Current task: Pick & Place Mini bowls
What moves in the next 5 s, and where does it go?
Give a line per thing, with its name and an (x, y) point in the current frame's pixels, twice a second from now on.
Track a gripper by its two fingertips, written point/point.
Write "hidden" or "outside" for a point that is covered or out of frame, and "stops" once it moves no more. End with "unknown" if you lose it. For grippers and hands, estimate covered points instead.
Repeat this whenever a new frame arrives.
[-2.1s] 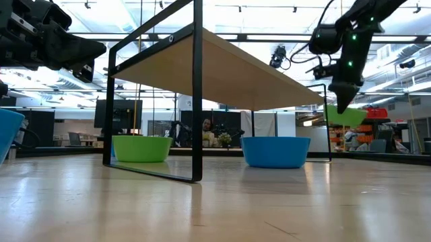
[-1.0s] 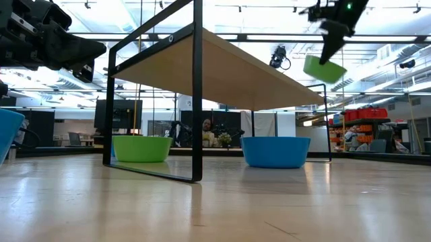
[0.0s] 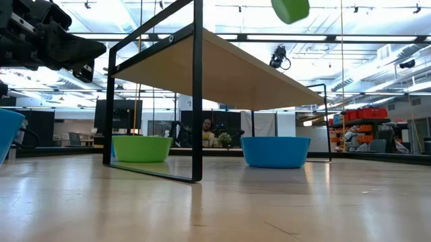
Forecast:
green plastic bowl: (290, 5) (274, 16) (271, 37) (267, 58) (276, 72) (280, 76) (280, 76) (281, 76) (280, 76) (279, 76) (277, 75)
robot's right gripper: outside (282, 8)/(282, 8) (284, 26)/(284, 26) (287, 54)/(287, 54) (292, 69)/(292, 69) (294, 73)/(294, 73) (294, 74)/(294, 74) (293, 74)/(293, 74) (293, 74)/(293, 74) (290, 73)/(290, 73) (290, 72)/(290, 72)

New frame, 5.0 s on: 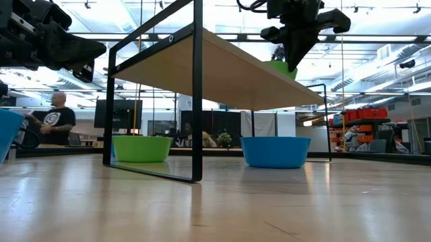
green plastic bowl: (277, 75) (277, 75) (277, 75) (277, 76) (281, 80) (275, 75) (254, 54) (249, 45) (255, 51) (272, 71) (275, 74)
robot's right gripper: (290, 72)/(290, 72) (290, 72)/(290, 72) (290, 72)/(290, 72) (289, 72)/(289, 72) (292, 79)/(292, 79) (291, 74)/(291, 74) (279, 51)/(279, 51) (273, 43)/(273, 43) (277, 49)/(277, 49) (286, 68)/(286, 68) (287, 72)/(287, 72)

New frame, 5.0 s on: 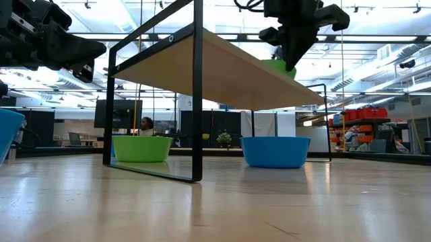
robot's right gripper: (287, 72)/(287, 72) (290, 74)/(290, 74) (292, 75)/(291, 76) (295, 74)/(288, 75) (301, 52)/(293, 53) (312, 30)/(300, 33) (328, 6)/(311, 11) (339, 5)/(320, 12) (370, 59)/(347, 62) (376, 84)/(352, 85) (361, 118)/(341, 112)

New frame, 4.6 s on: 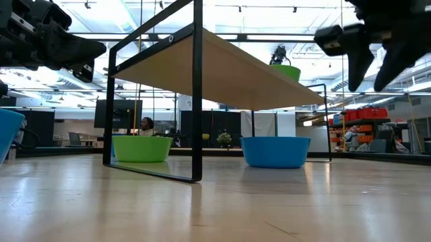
blue plastic bowl: (275, 152) (275, 152) (275, 152) (275, 152) (275, 152) (276, 152) (277, 150) (278, 148) (280, 139) (282, 137) (293, 137)
robot's right gripper: (374, 91)/(351, 91) (349, 120)/(331, 113) (326, 125)/(313, 114) (314, 131)/(303, 121) (317, 141)/(304, 130) (312, 150)/(299, 138) (312, 153)/(302, 144) (309, 150)/(305, 147) (307, 149)/(307, 148) (315, 154)/(315, 154) (319, 141)/(319, 141)

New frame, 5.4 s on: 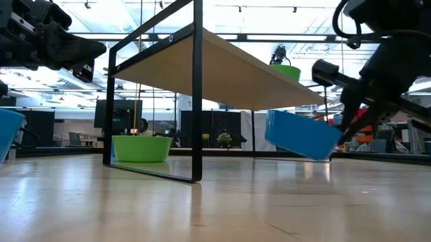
blue plastic bowl: (302, 134) (315, 120) (337, 93) (349, 59) (320, 17) hidden hidden hidden hidden hidden (223, 0)
robot's right gripper: (337, 142)/(337, 142) (354, 129)/(354, 129) (380, 93)/(380, 93) (424, 52)/(424, 52) outside outside outside outside outside outside outside

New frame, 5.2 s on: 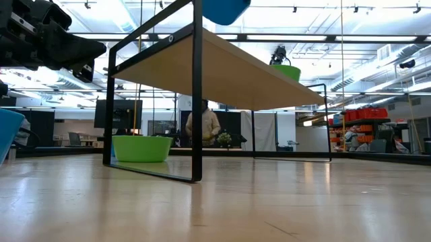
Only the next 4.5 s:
blue plastic bowl: (223, 0) (215, 0) (222, 23) (221, 37) (218, 41) (215, 40) (214, 42) (211, 42) stops
robot's right gripper: (244, 2)/(244, 2) (240, 8)/(240, 8) (255, 28)/(255, 28) (257, 44)/(257, 44) (254, 48)/(254, 48) (251, 48)/(251, 48) (249, 49)/(249, 49) (246, 47)/(244, 47) (246, 47)/(243, 46) (246, 47)/(240, 45)

